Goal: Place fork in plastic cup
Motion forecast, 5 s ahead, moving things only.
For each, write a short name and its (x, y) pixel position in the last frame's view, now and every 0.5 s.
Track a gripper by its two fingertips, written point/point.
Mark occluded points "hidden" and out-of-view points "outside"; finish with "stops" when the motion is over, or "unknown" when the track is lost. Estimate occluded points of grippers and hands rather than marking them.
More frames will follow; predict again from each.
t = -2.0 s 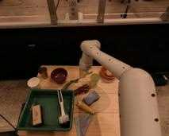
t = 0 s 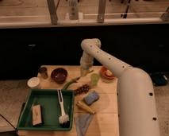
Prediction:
metal fork: (83, 75) (89, 74) (92, 73) (93, 73) (92, 88) (91, 93) stops
robot's right gripper: (82, 78)/(82, 77) (89, 76)/(88, 75) (95, 77)/(93, 73) (97, 81)/(90, 69) (97, 82)/(90, 70) stops

